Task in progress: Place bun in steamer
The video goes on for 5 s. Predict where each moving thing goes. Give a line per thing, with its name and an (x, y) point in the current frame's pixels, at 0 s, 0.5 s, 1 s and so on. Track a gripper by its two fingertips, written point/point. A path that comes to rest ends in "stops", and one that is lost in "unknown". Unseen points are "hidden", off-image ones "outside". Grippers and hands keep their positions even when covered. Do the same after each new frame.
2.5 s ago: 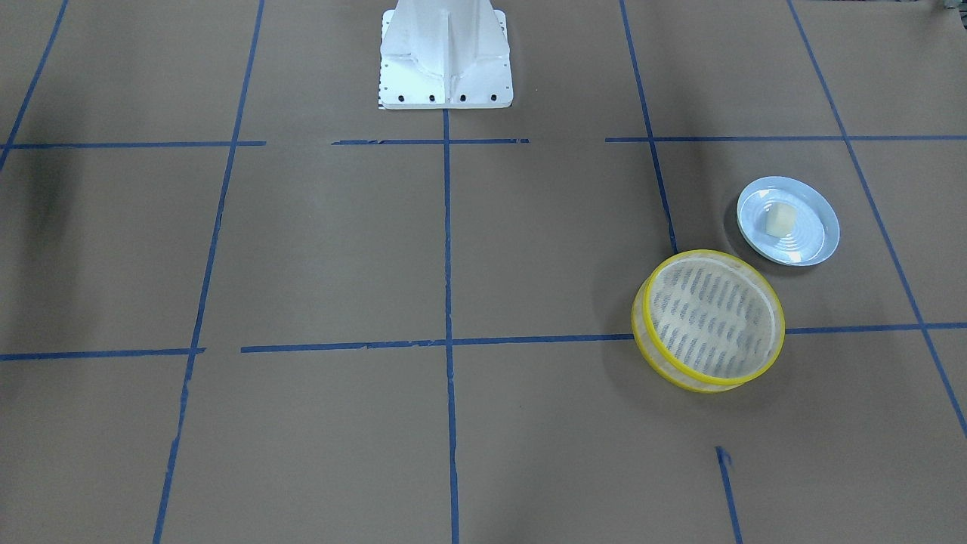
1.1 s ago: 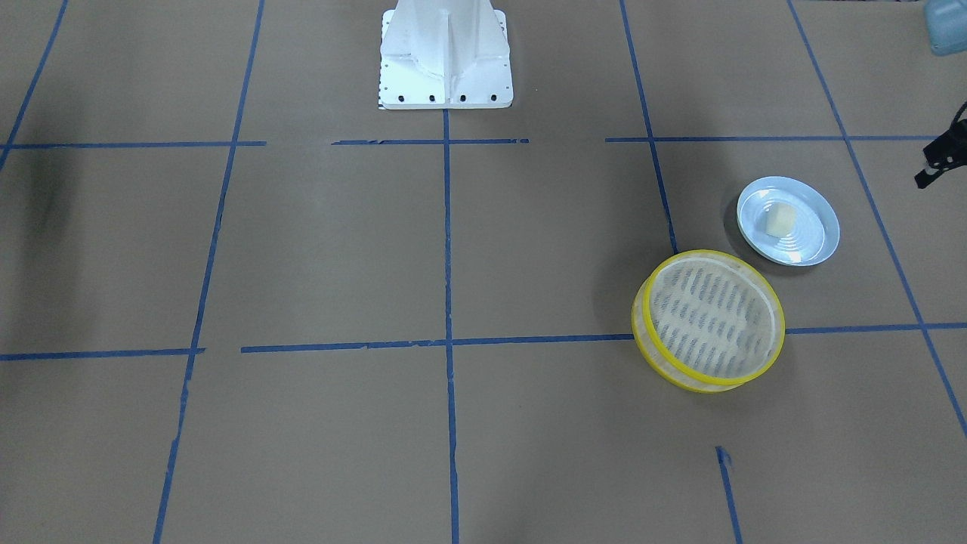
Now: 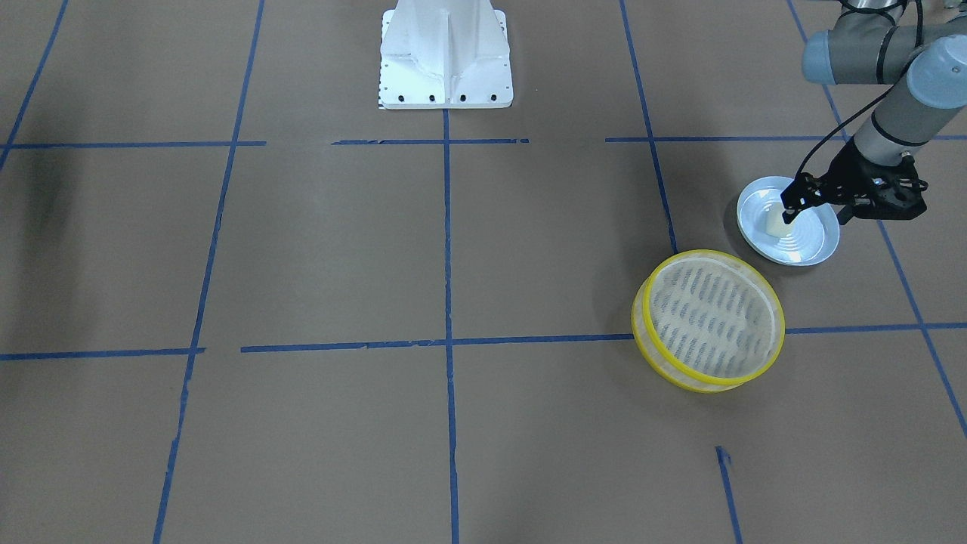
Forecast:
white bun: (780, 221) (780, 221) (780, 221) (780, 221) (780, 221) (780, 221) (781, 222) (781, 222) (782, 220) (792, 198) (793, 187)
robot's left gripper: (837, 222)/(787, 221) (833, 215)/(784, 212) (815, 213)/(768, 211) (809, 226)/(763, 223) (804, 225)/(761, 221) (798, 223)/(761, 220) (786, 224)/(767, 222) (781, 223)/(771, 222) (786, 214)/(775, 213) (791, 200)/(780, 199) (793, 189)/(782, 188)

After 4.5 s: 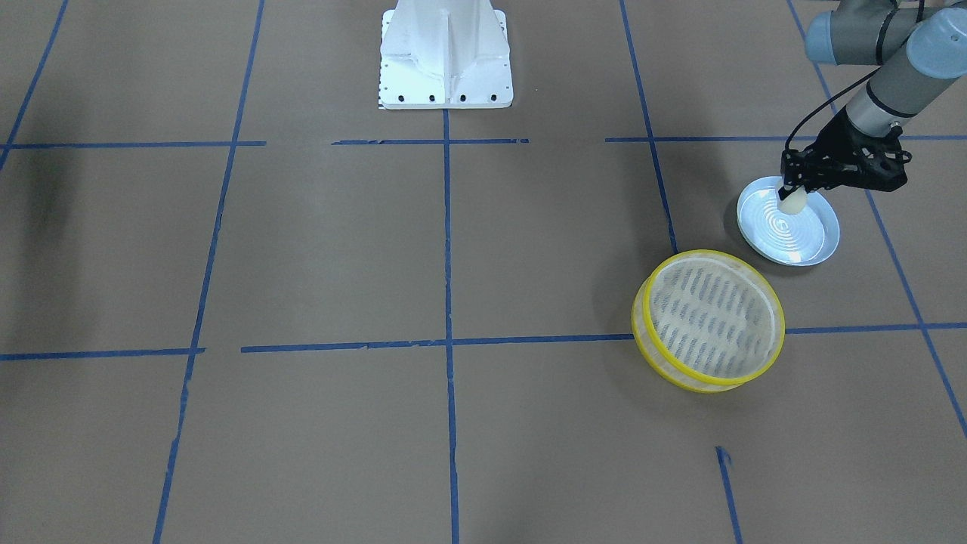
white bun: (792, 198) (793, 187) (790, 204) (785, 236) (776, 266) (750, 285) (724, 303) (710, 313) stops
robot's left gripper: (791, 200)/(780, 199) (793, 189)/(782, 188) (787, 194)/(776, 192) (794, 225)/(781, 224) (781, 268)/(767, 268) (745, 304)/(731, 303) (717, 313)/(705, 313) (716, 315)/(703, 315) (718, 316)/(700, 315) (735, 313)/(682, 310) (735, 308)/(678, 302)

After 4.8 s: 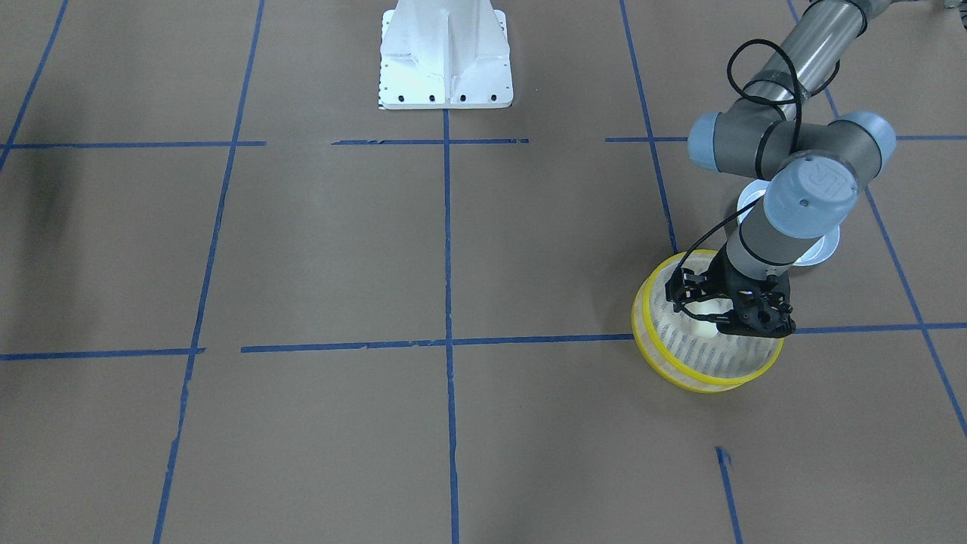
robot's left gripper: (735, 312)/(680, 308) (746, 292)/(687, 285) (861, 275)/(791, 273) outside/(952, 247) outside outside outside stops

